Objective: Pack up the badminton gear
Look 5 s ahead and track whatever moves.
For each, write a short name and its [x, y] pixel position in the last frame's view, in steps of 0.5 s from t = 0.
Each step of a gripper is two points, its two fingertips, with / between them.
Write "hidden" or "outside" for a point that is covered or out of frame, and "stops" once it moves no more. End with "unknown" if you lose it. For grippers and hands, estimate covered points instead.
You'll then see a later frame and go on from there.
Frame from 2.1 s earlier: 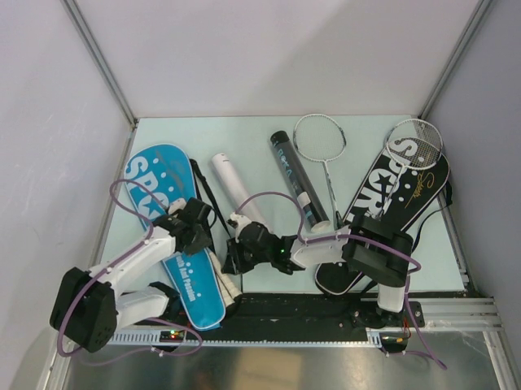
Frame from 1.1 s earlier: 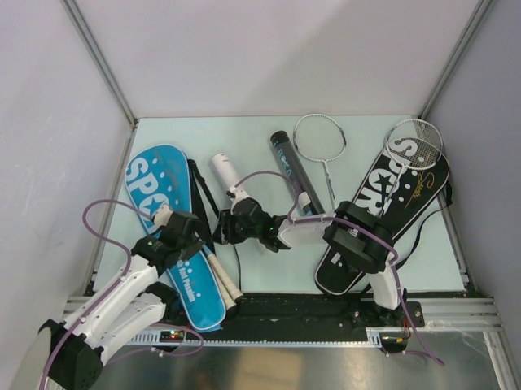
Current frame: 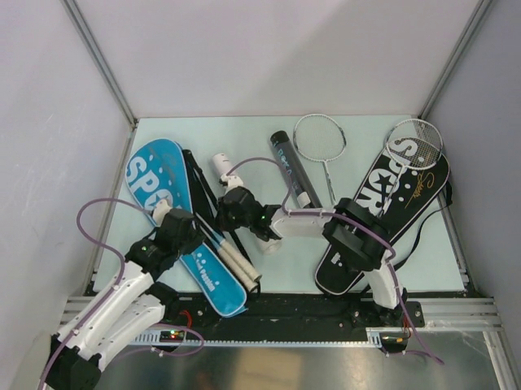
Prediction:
blue racket bag: [180, 219] [208, 203] [213, 202] [213, 204] [210, 202] [208, 202] [209, 204] [208, 207] [205, 211] stops
blue racket with white grip: [192, 210] [211, 200] [212, 199] [209, 201] [209, 201] [207, 202] [207, 203] [207, 206] [204, 210] stops
blue racket with white grip: [188, 216] [206, 201] [208, 200] [208, 201] [208, 202] [205, 203] [205, 204] [205, 206] [202, 210] stops
white shuttlecock tube: [245, 203] [245, 203] [250, 201] [256, 198] stops
robot's left gripper: [201, 235]/[201, 235] [200, 223]/[200, 223] [201, 229]/[201, 229] [204, 226]/[204, 226] [205, 227]/[205, 227] [196, 229]/[196, 229] [193, 231]/[193, 231] [198, 230]/[204, 225] [171, 201]/[185, 191] [174, 184]/[192, 174] [182, 179]/[199, 171]
robot's right gripper: [216, 221]/[216, 221] [221, 200]/[221, 200] [219, 200]/[219, 200] [218, 206]/[218, 206] [220, 205]/[220, 205] [227, 206]/[227, 206] [227, 204]/[227, 204] [214, 210]/[214, 210] [210, 213]/[210, 213] stops

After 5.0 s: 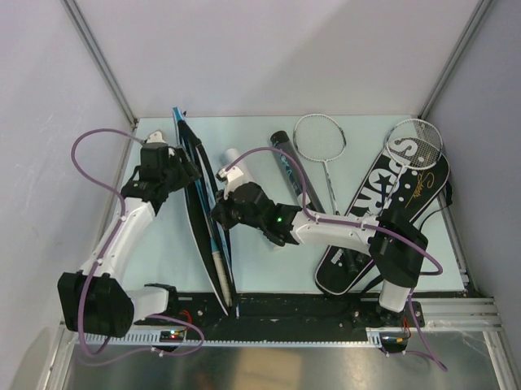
blue racket bag: [206, 211] [207, 210] [209, 209] [210, 208] [210, 206] [215, 207] stops
robot's left gripper: [182, 179]/[199, 170] [185, 178]/[202, 169] [195, 174]/[195, 174] [191, 174]/[191, 174] [153, 159]/[166, 147] [140, 137]/[158, 126] [143, 133]/[155, 124] [177, 148]/[191, 142] [180, 149]/[194, 138] [184, 153]/[193, 146] [183, 149]/[185, 148]
robot's right gripper: [211, 213]/[211, 213] [211, 213]/[211, 213] [205, 222]/[219, 213] [202, 231]/[217, 221] [217, 224]/[217, 224] [223, 226]/[223, 226] stops

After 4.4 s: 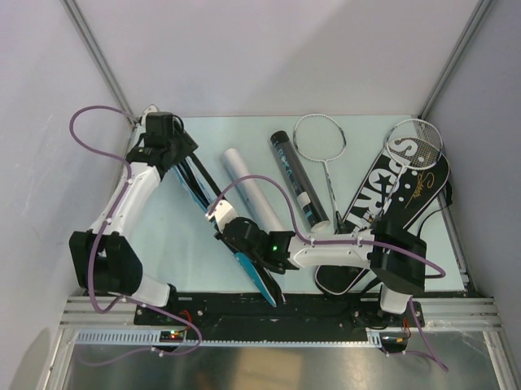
robot's left gripper: [183, 154]/[194, 145] [185, 150]/[186, 150] [174, 143]/[180, 138] [184, 150]/[195, 143] [149, 138]/[160, 132] [156, 135]/[164, 131] [167, 137]/[172, 134] [169, 136]/[173, 134] [175, 134]/[175, 134] [175, 137]/[175, 137] [174, 142]/[174, 142]

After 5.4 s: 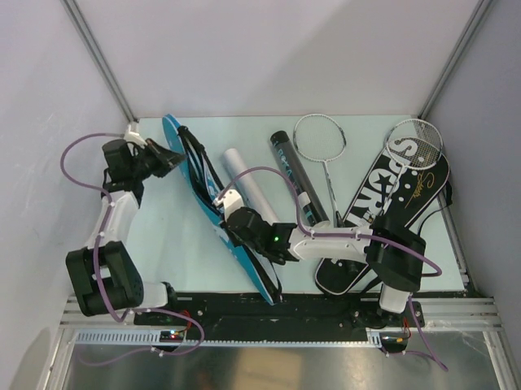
blue racket bag: [220, 208] [219, 206] [218, 206] [218, 206] [218, 206] [218, 206] [218, 206] [219, 206] [219, 204] [216, 197] [213, 193]
robot's left gripper: [186, 156]/[186, 156] [175, 152]/[179, 148] [164, 130]/[168, 125] [176, 130]/[178, 127] [179, 130]/[181, 127] [180, 128]/[181, 127] [181, 129]/[182, 128] [183, 129]/[183, 129] [185, 139]/[185, 139] [192, 162]/[192, 162] [193, 184]/[196, 182]
robot's right gripper: [228, 226]/[228, 226] [227, 224]/[227, 224] [227, 224]/[227, 224] [227, 224]/[227, 224] [227, 224]/[227, 224] [227, 223]/[227, 223] [227, 223]/[227, 223] [228, 223]/[228, 223] [229, 221]/[229, 221] [226, 215]/[226, 215] [223, 209]/[223, 209]

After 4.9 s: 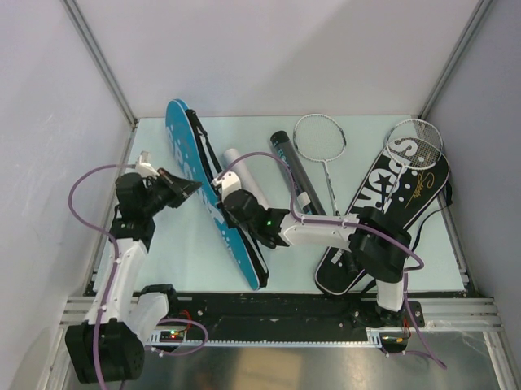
blue racket bag: [213, 192] [210, 198] [208, 205] [207, 208] stops
robot's left gripper: [200, 183]/[200, 183] [154, 144]/[163, 135] [151, 141]/[159, 133] [172, 155]/[184, 158] [169, 154]/[180, 159] [169, 158]/[179, 163] [170, 155]/[176, 159] [169, 158]/[171, 159] [169, 155]/[169, 155] [172, 167]/[172, 167] [140, 160]/[154, 158]
robot's right gripper: [224, 208]/[224, 208] [220, 214]/[220, 214] [218, 222]/[218, 222] stops

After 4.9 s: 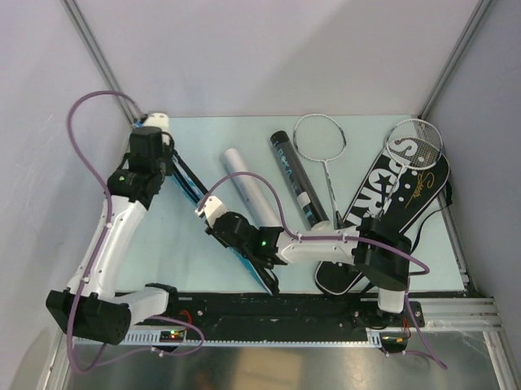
blue racket bag: [207, 208] [209, 214] [211, 221] [213, 224] [225, 233] [229, 239] [230, 243] [232, 246] [233, 249] stops
robot's left gripper: [149, 160]/[162, 161] [112, 152]/[127, 138] [125, 152]/[139, 137] [138, 156]/[138, 156] [147, 173]/[147, 173] [151, 182]/[151, 182] [151, 187]/[151, 187] [152, 190]/[152, 190] [154, 193]/[154, 193] stops
robot's right gripper: [218, 224]/[218, 224] [217, 227]/[217, 227] [222, 237]/[222, 237] [215, 246]/[218, 241] [192, 208]/[199, 204] [182, 211]/[189, 209] [180, 216]/[187, 214] [181, 222]/[186, 221] [181, 226]/[187, 224] [181, 230]/[188, 225] [179, 231]/[187, 224]

